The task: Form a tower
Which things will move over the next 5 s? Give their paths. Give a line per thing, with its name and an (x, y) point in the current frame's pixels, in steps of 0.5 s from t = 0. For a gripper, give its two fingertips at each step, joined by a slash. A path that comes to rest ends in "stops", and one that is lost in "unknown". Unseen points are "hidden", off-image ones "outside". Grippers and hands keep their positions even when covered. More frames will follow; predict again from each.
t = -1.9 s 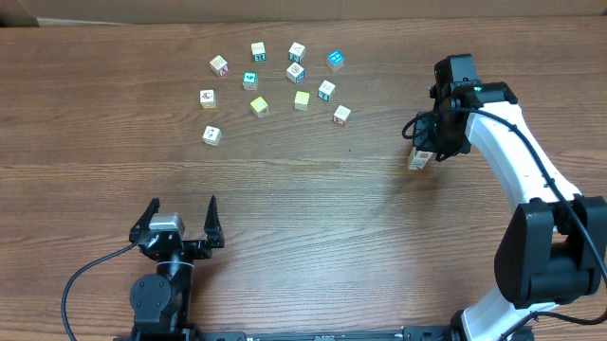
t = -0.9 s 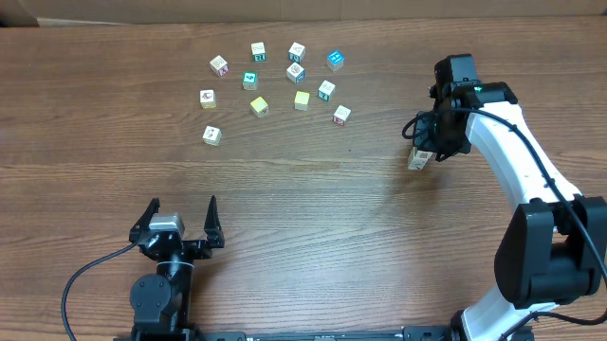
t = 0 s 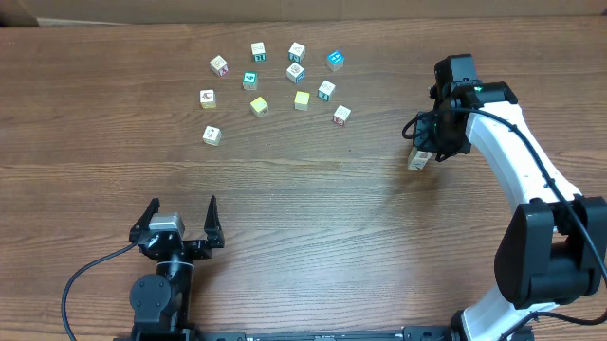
robot's right gripper: (422, 145)/(432, 147) (422, 146)/(432, 147) (422, 146)/(432, 148) (421, 147)/(432, 148) (421, 147)/(432, 148) (419, 146)/(429, 147) (419, 146)/(431, 147) (412, 146)/(437, 148) (409, 149)/(441, 151) (408, 154)/(437, 155) (409, 156)/(434, 157)

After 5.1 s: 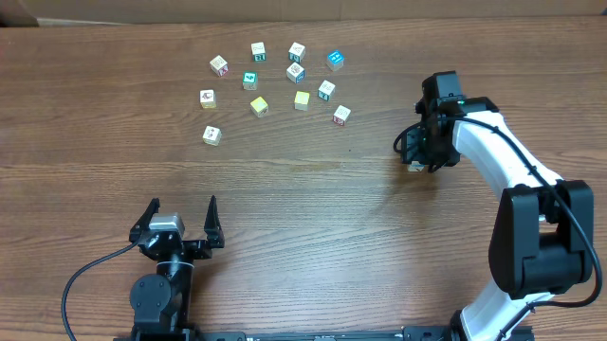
robot's right gripper: (407, 157)/(432, 158) (408, 159)/(431, 159) (408, 159)/(431, 159) (409, 160)/(430, 160) (414, 161)/(424, 161) (407, 161)/(432, 162) (415, 74)/(456, 76) (377, 45)/(419, 48) (338, 107)/(368, 108) (334, 111)/(362, 113) (332, 109)/(368, 116)

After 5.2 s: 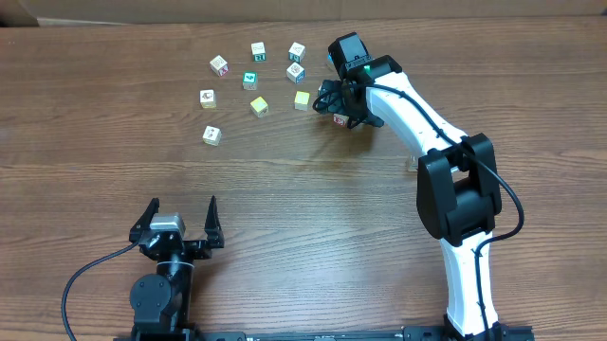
white block with red side: (341, 117) (341, 117) (340, 117) hidden (345, 116) (348, 120) hidden (434, 119) (431, 137) (428, 145) (427, 147)
robot's right gripper: (329, 107)/(369, 116) (330, 105)/(362, 113) (336, 109)/(358, 117) (339, 115)/(356, 122) (342, 108)/(360, 112) (347, 111)/(357, 113) (373, 99)/(383, 100) (434, 97)/(445, 99) (429, 129)/(439, 130) (425, 139)/(435, 140) (424, 140)/(434, 141)

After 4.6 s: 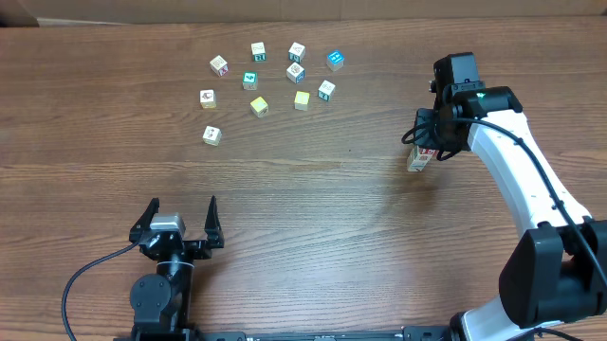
robot's right gripper: (425, 138)/(435, 139) (424, 141)/(434, 142) (424, 140)/(434, 141) (421, 140)/(436, 141) (422, 140)/(436, 141) (422, 141)/(435, 141) (418, 140)/(439, 141) (404, 128)/(450, 130) (404, 121)/(449, 124) stops

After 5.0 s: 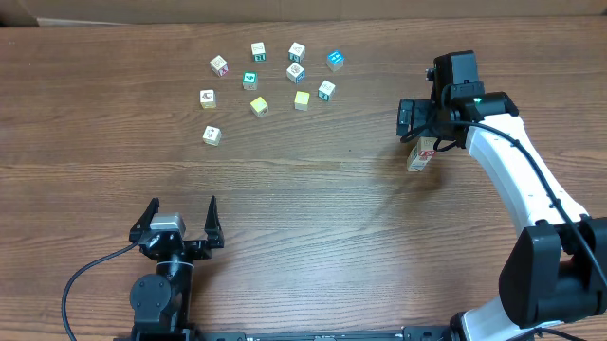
robot's right gripper: (404, 121)/(449, 124) (404, 121)/(449, 124) (404, 121)/(449, 124) (403, 120)/(449, 122) (408, 87)/(457, 90) (448, 95)/(506, 102) (447, 162)/(501, 169) (425, 190)/(472, 199) (407, 202)/(449, 205) (401, 215)/(441, 216) (413, 212)/(456, 210)

